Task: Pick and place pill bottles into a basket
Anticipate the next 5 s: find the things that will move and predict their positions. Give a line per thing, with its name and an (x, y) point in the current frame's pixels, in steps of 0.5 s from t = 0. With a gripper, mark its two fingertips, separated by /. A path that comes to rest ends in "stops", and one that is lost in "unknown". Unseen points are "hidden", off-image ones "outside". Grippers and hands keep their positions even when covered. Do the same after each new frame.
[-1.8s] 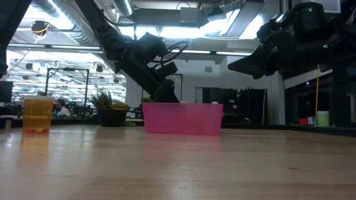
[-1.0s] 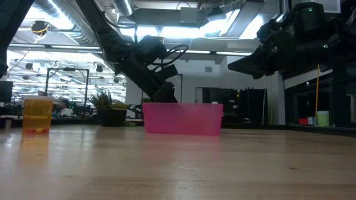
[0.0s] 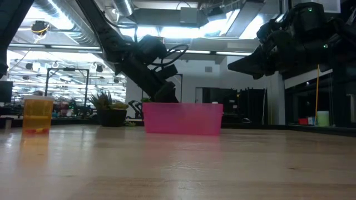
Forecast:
robot's left gripper: (178, 110)/(183, 111) (178, 109)/(183, 111) (179, 108)/(184, 111) (181, 96)/(185, 98) (170, 63)/(170, 62) (134, 68)/(133, 68) (94, 69)/(94, 69) (51, 46)/(51, 46) outside outside outside
robot's right gripper: (228, 67)/(228, 68) (228, 67)/(228, 68) (228, 67)/(228, 68) (228, 67)/(228, 68) (229, 72)/(229, 72) (231, 76)/(231, 76) (231, 76)/(231, 77) (229, 70)/(229, 70) (229, 70)/(229, 71) (229, 70)/(229, 70) (232, 70)/(232, 70)

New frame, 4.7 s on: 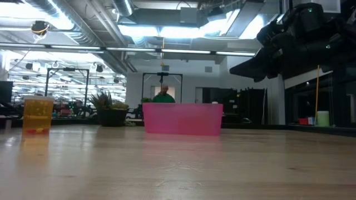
robot's left gripper: outside outside outside outside outside (5, 85)/(16, 87) (14, 88)/(29, 91) (30, 100)/(47, 105) (41, 99)/(59, 104) (43, 103)/(60, 108) (42, 104)/(59, 110)
robot's right gripper: (230, 72)/(230, 72) (234, 68)/(234, 68) (236, 66)/(236, 66) stops

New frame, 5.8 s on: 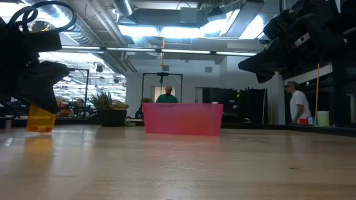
orange pill bottle with white cap: (43, 114) (56, 88) (87, 51) (120, 43) (148, 46) (168, 56) (170, 71) (171, 84) (173, 96) (175, 107) hidden
robot's left gripper: (43, 104)/(57, 108) (53, 85)/(64, 89) (85, 46)/(93, 44) (121, 40)/(124, 40) (150, 43)/(150, 42) (169, 53)/(169, 51) (172, 72)/(173, 69) (175, 88)/(177, 86) (176, 100)/(179, 100) (179, 102)/(182, 102) (177, 107)/(179, 108)
robot's right gripper: (239, 66)/(238, 67) (239, 66)/(238, 67) (239, 66)/(239, 67) (238, 62)/(238, 63) (238, 58)/(238, 59) (240, 58)/(239, 59) (240, 58)/(239, 59) (239, 58)/(239, 59) stops

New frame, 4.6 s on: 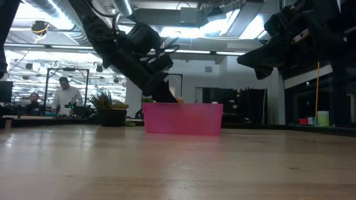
robot's left gripper: (177, 106)/(179, 107) (177, 107)/(179, 108) (176, 107)/(179, 108) (176, 107)/(179, 109) (178, 105)/(181, 106) (183, 86)/(185, 86) (161, 43)/(160, 41) (132, 43)/(132, 43) (123, 47)/(123, 47) (123, 43)/(123, 43) (123, 44)/(123, 44)
robot's right gripper: (238, 60)/(237, 61) (238, 60)/(237, 61) (238, 61)/(237, 61) (238, 61)/(237, 61) (238, 61)/(237, 61) (238, 61)/(237, 62) (238, 60)/(237, 61) (234, 53)/(233, 53) (247, 32)/(247, 32) (299, 35)/(299, 36) outside

